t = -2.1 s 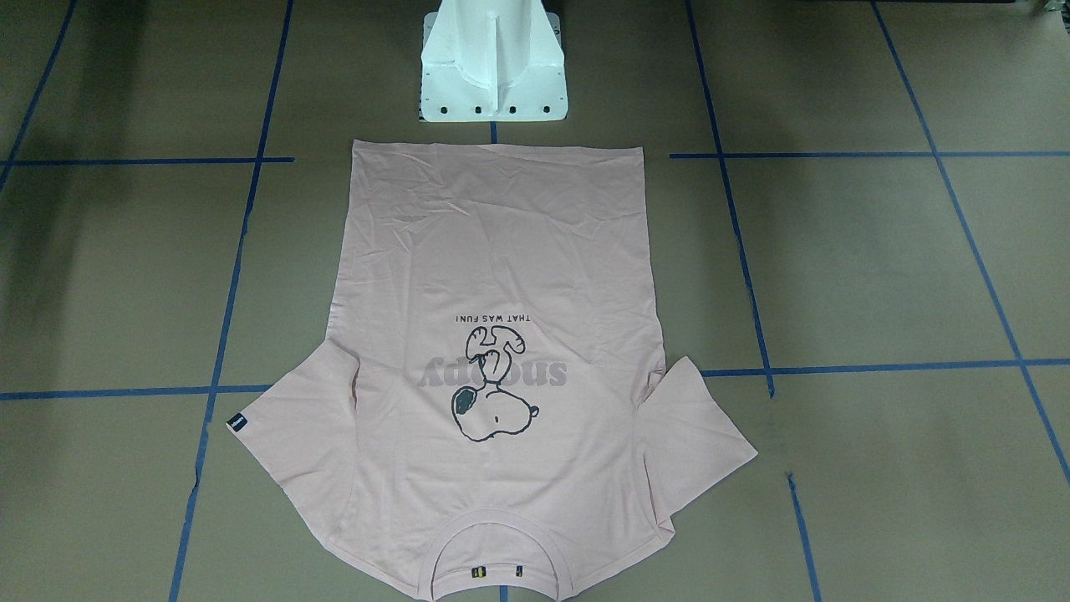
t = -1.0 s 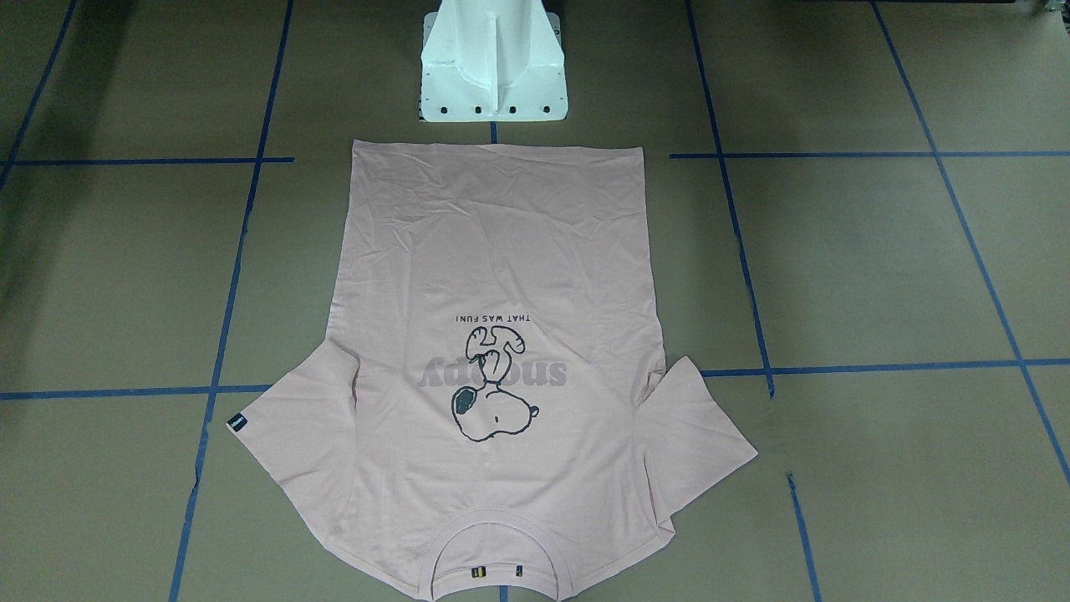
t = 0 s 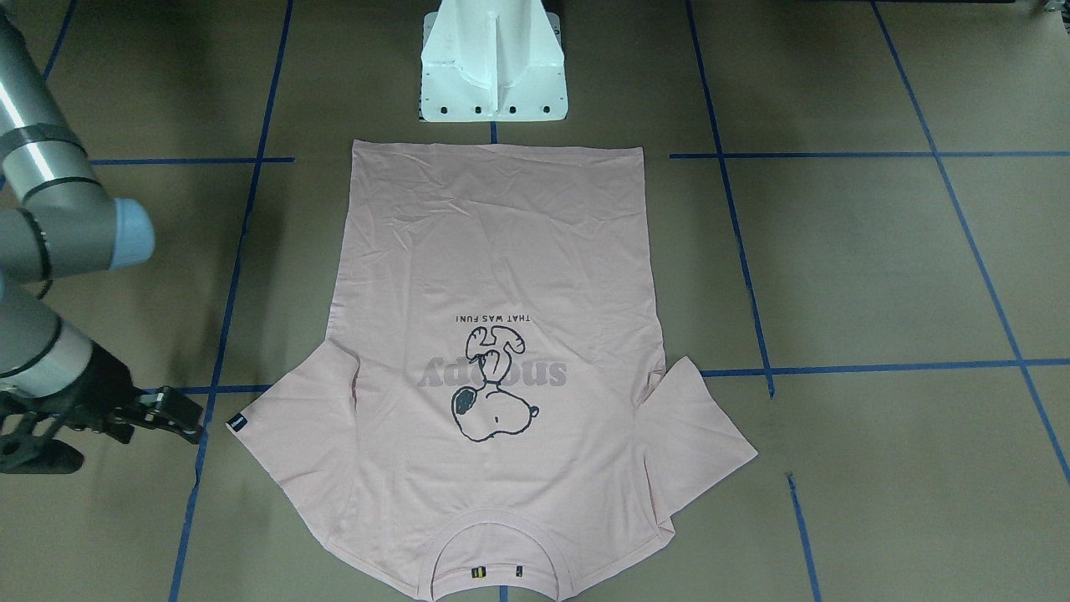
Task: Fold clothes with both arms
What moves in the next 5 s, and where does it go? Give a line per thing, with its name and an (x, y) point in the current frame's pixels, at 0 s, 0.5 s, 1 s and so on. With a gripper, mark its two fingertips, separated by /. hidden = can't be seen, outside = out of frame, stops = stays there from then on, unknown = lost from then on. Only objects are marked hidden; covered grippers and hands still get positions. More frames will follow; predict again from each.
robot's left gripper: outside outside outside outside outside outside outside outside outside/(1043, 230) (933, 315)/(872, 298) (813, 412)/(756, 405)
robot's right gripper: (194, 439)/(128, 440) (264, 451)/(213, 442) (258, 449)/(215, 440) (253, 446)/(212, 437) (251, 443)/(222, 435) (248, 435)/(247, 435) (305, 433)/(304, 433) (375, 457)/(374, 457) (397, 467)/(370, 460) (380, 408)/(323, 399) (340, 349)/(285, 345)

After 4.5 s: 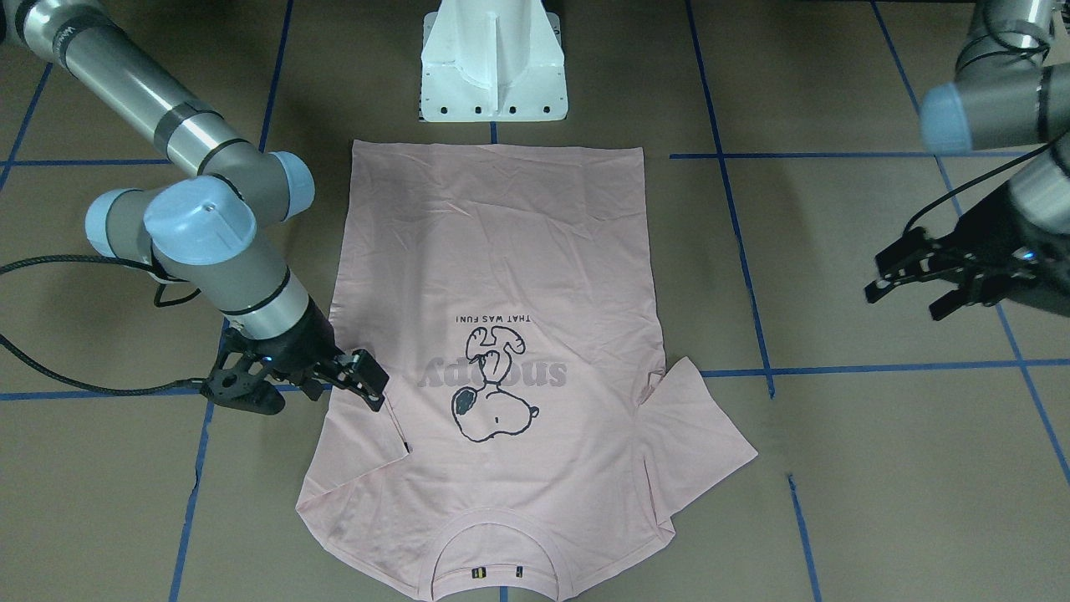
robot's left gripper: (927, 318)/(867, 301) (812, 415)/(755, 407) (800, 457)/(746, 451) (784, 462)/(737, 457) (773, 464)/(731, 458) (751, 462)/(745, 461) (708, 449)/(708, 449) (634, 456)/(633, 456) (617, 467)/(616, 467) (612, 479)/(611, 479) (612, 458)/(583, 456)
robot's right gripper: (379, 406)/(322, 397) (339, 349)/(285, 345) (333, 347)/(279, 343) stops

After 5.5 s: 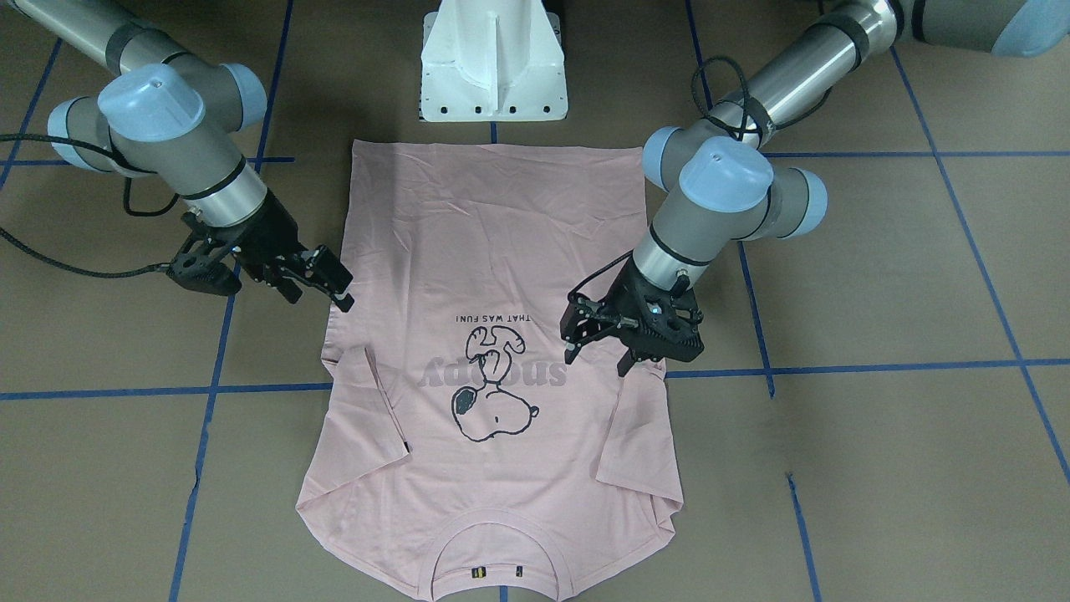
robot's left gripper: (619, 355)/(572, 343) (632, 291)/(591, 282) (634, 287)/(591, 280) (634, 286)/(590, 280) (634, 286)/(590, 280) (635, 286)/(590, 280) (635, 286)/(590, 280) (612, 247)/(570, 244) (630, 185)/(591, 190) (648, 161)/(612, 171) (647, 149)/(615, 160)
robot's right gripper: (354, 287)/(307, 280) (385, 195)/(345, 187) (390, 164)/(358, 152) (386, 157)/(356, 144) (376, 152)/(348, 138) (374, 152)/(349, 140) (362, 146)/(359, 144) (363, 141)/(362, 141) stops

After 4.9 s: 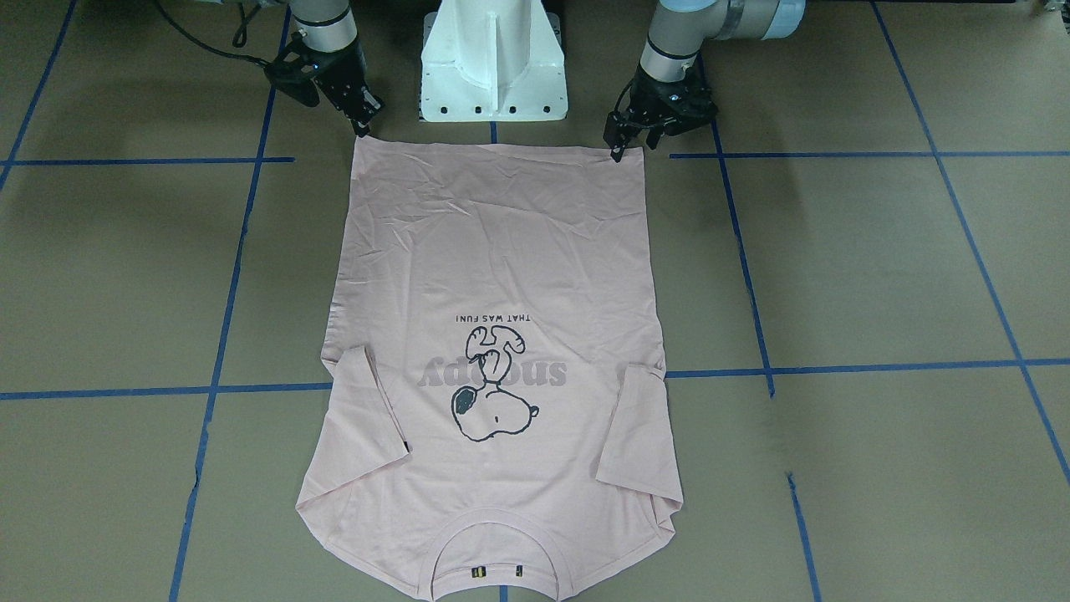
pink Snoopy T-shirt: (495, 380) (495, 380) (496, 372) (498, 360) (498, 358) (501, 374) (505, 394) (506, 405) (507, 416) (508, 425) (508, 426)
robot's left gripper: (648, 150)/(615, 162) (640, 150)/(622, 157) (631, 149)/(631, 149) (621, 119)/(620, 120) (609, 101)/(608, 101) (609, 204)/(609, 205) (650, 349)/(650, 349) (696, 410)/(696, 411) (700, 454)/(699, 454) (702, 474)/(701, 474) (702, 477)/(702, 477)
robot's right gripper: (364, 137)/(364, 137) (365, 138)/(365, 137) (364, 138)/(363, 138) (351, 133)/(351, 132) (329, 130)/(329, 130) (352, 234)/(352, 234) (336, 359)/(335, 359) (322, 428)/(321, 428) (315, 474)/(315, 474) (315, 489)/(315, 489) (318, 498)/(318, 497)

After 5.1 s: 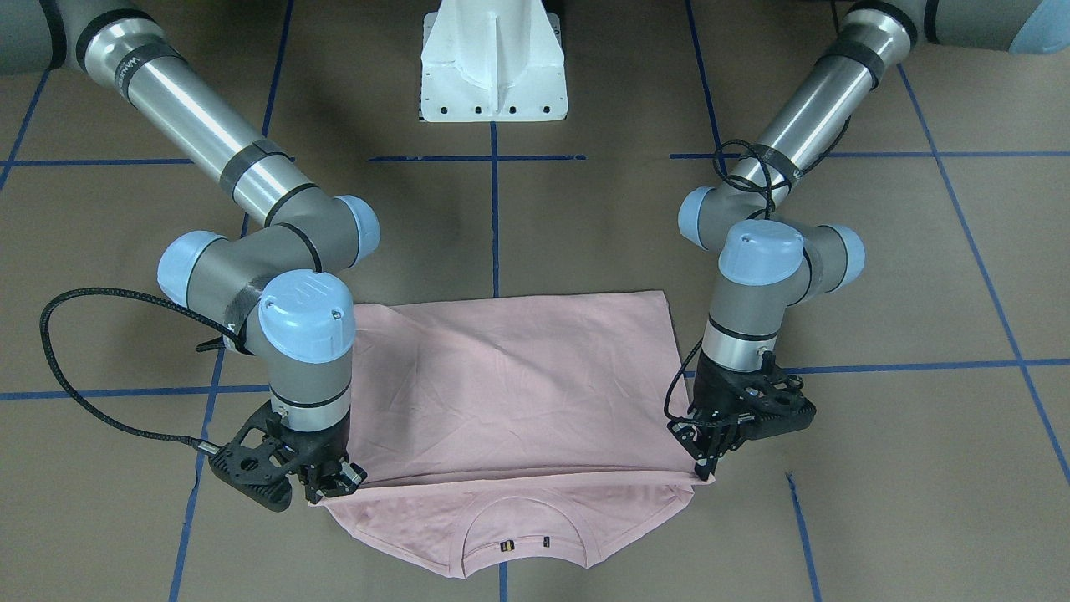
pink Snoopy T-shirt: (508, 426) (508, 426) (508, 426) (508, 426) (508, 426) (508, 426) (507, 423) (500, 412) (493, 400) (449, 335) (424, 290)
robot's left gripper: (702, 477)/(702, 478) (703, 478)/(703, 478) (705, 479)/(700, 480) (717, 483)/(704, 486) (719, 476)/(703, 478) (717, 475)/(702, 477) (717, 474)/(701, 477) (718, 475)/(702, 477) (714, 473)/(698, 475) (705, 459)/(688, 460) (667, 374)/(649, 372)
robot's right gripper: (318, 499)/(317, 499) (316, 508)/(316, 508) (327, 504)/(322, 502) (337, 502)/(319, 492) (360, 373)/(338, 362) (357, 325)/(334, 312) (356, 323)/(333, 311) (349, 320)/(339, 315) (343, 285)/(343, 285) (332, 163)/(331, 162) (350, 65)/(341, 62)

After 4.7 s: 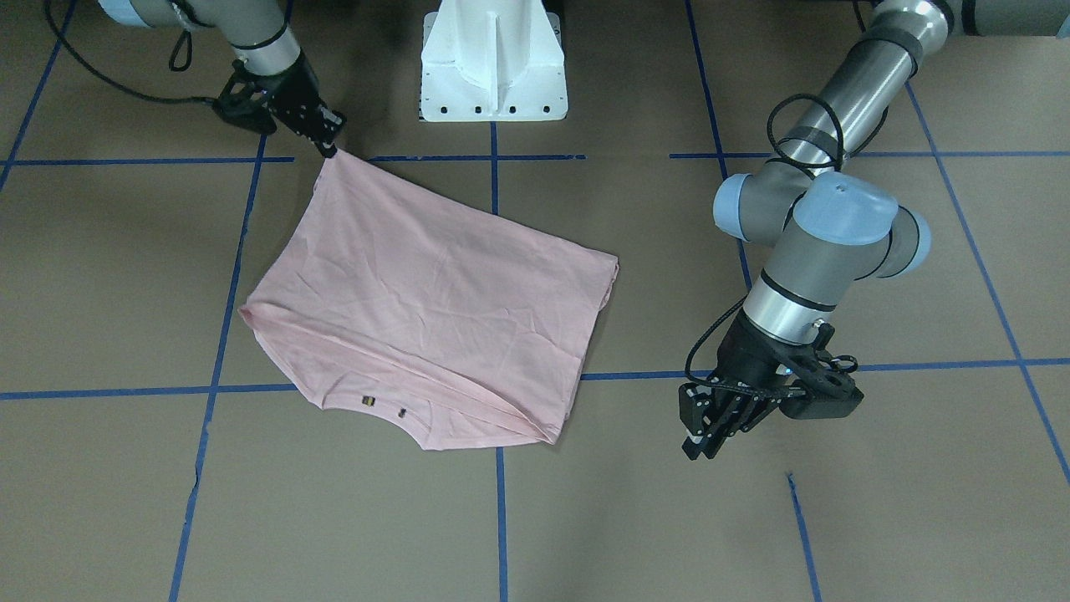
pink Snoopy T-shirt: (433, 311) (420, 281) (407, 251) (398, 229) (398, 229) (398, 229) (410, 236) (425, 246) (448, 270) (476, 305) (503, 340)
robot's left gripper: (694, 440)/(678, 440) (659, 332)/(642, 330) (620, 232)/(598, 234) (588, 219)/(566, 223) (589, 217)/(567, 221) (583, 217)/(573, 219) (582, 223)/(582, 223) (611, 267)/(611, 267) (625, 411)/(624, 411) (650, 472)/(639, 474) (679, 396)/(624, 395)
robot's right gripper: (338, 121)/(337, 120) (357, 56)/(340, 51) (369, 84)/(329, 72) (344, 136)/(302, 122) (342, 142)/(299, 127) (341, 144)/(299, 130) (343, 145)/(301, 131) (344, 146)/(302, 131) (344, 148)/(302, 134) (357, 157)/(316, 143) (418, 191)/(376, 177)

